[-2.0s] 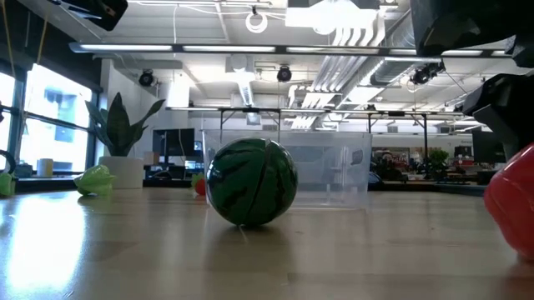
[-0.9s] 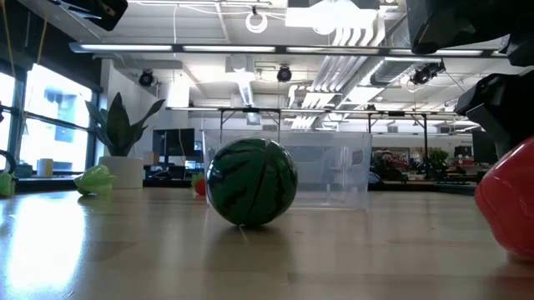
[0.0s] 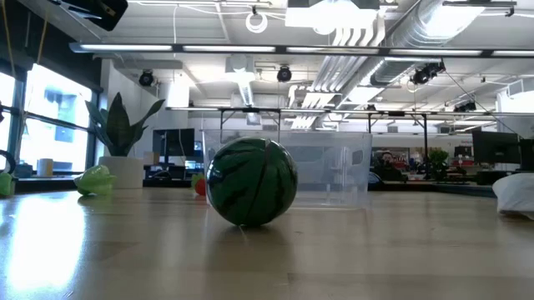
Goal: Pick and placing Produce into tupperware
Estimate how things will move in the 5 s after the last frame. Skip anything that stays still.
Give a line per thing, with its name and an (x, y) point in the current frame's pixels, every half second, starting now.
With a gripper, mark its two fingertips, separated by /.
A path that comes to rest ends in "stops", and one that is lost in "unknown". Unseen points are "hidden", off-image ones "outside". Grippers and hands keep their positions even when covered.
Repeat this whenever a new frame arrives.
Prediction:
red toy apple: hidden hidden (295, 51) (309, 123) (324, 162) (321, 174) (321, 176) (322, 179) (321, 178) (321, 178) (320, 172)
clear plastic container: (287, 169) (287, 169) (287, 169) (289, 169) (296, 169) (303, 169) stops
robot's right gripper: outside outside/(303, 1) (282, 77)/(295, 81) (298, 146)/(308, 150) (314, 181)/(319, 181) (313, 189)/(314, 188) (311, 190)/(314, 186) (317, 200)/(319, 195) (310, 195)/(312, 189) (311, 196)/(315, 189) (317, 195)/(320, 187)

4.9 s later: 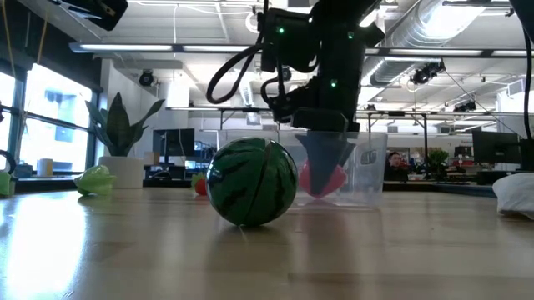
red toy apple: (322, 178) (313, 155) (316, 162) (317, 169) (318, 175) stops
robot's right gripper: (315, 197)/(318, 190) (303, 172)/(308, 167) (310, 182)/(315, 175) (303, 182)/(310, 176) (301, 182)/(309, 177) (300, 194)/(309, 190) (295, 194)/(307, 191) (295, 169)/(309, 170) (284, 104)/(300, 113) (280, 87)/(295, 87) (278, 128)/(292, 138)

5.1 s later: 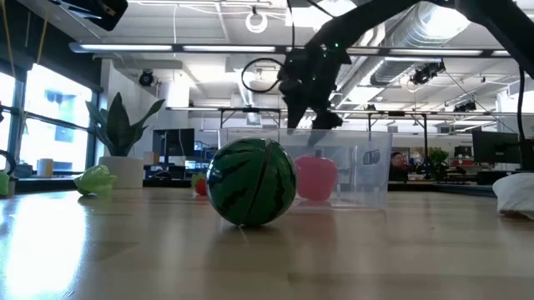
robot's right gripper: (277, 133)/(293, 144) (249, 146)/(271, 159) (249, 155)/(273, 161) (257, 168)/(281, 172) (255, 177)/(279, 182) (253, 178)/(277, 182) (252, 180)/(275, 185) (251, 180)/(272, 184) (253, 181)/(271, 184) stops

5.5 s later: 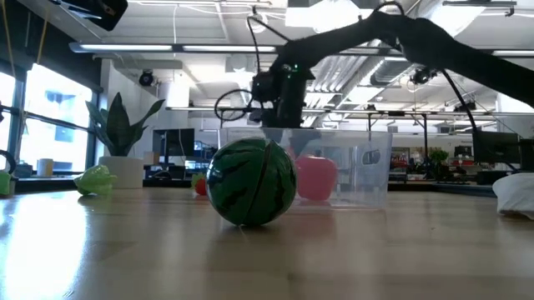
small orange toy fruit: (284, 157) (284, 107) (276, 95) (274, 140) hidden hidden hidden hidden hidden hidden hidden
robot's right gripper: (261, 157)/(275, 161) (267, 105)/(275, 113) (272, 101)/(273, 112) (275, 159)/(269, 165) (264, 166)/(259, 169) (271, 183)/(263, 184) (269, 190)/(262, 189) (267, 190)/(258, 188) (265, 190)/(257, 188) stops

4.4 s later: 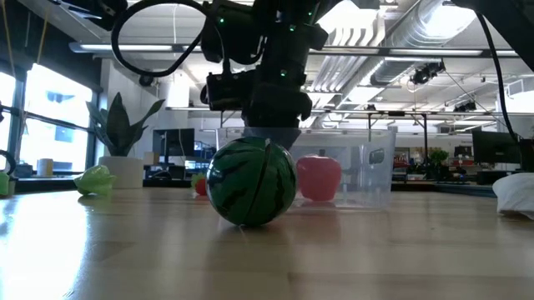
robot's right gripper: (263, 190)/(255, 188) (263, 189)/(254, 187) (259, 188)/(253, 187) (253, 187)/(250, 186) (254, 187)/(249, 186) (253, 169)/(248, 170) (257, 103)/(254, 116) (307, 25)/(297, 52) outside outside (267, 64)/(334, 96)

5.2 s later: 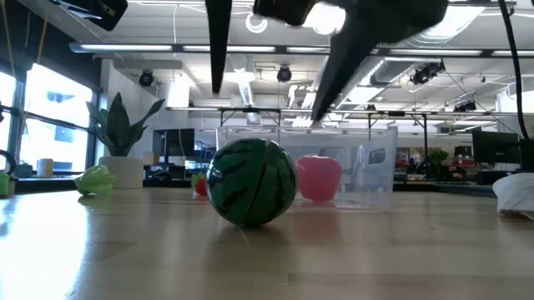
green toy watermelon: (252, 182) (249, 181) (246, 181) (243, 181) (241, 181) (239, 182) (238, 182) stops
robot's right gripper: (262, 118)/(332, 140) (250, 140)/(315, 156) (246, 173)/(313, 184) (243, 191)/(311, 200) (236, 194)/(304, 203) (225, 208)/(304, 217) (225, 205)/(293, 214) (229, 209)/(299, 218) (231, 209)/(296, 217) stops

